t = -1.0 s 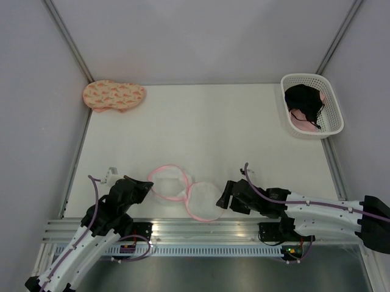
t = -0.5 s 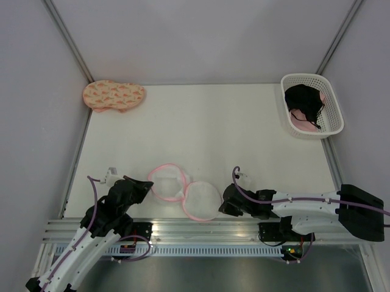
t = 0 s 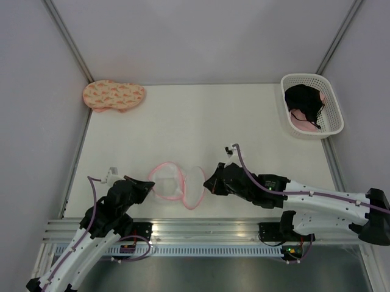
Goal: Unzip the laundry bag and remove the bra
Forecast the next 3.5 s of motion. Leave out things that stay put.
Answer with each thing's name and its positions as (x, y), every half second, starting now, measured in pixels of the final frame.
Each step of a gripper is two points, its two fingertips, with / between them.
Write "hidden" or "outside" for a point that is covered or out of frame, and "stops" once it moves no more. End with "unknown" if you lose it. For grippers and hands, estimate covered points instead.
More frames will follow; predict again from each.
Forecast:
robot's left gripper: (153, 183)/(153, 183) (156, 180)/(156, 180) (152, 185)/(159, 174) (149, 185)/(155, 174) (155, 183)/(163, 174) (153, 185)/(167, 179) (163, 185)/(176, 179) (166, 187)/(179, 181)
robot's right gripper: (205, 184)/(205, 184) (166, 178)/(166, 178) (159, 180)/(159, 180) (152, 188)/(164, 181) (160, 167)/(170, 159) (183, 165)/(194, 157) (199, 171)/(215, 166) (209, 173)/(225, 170)

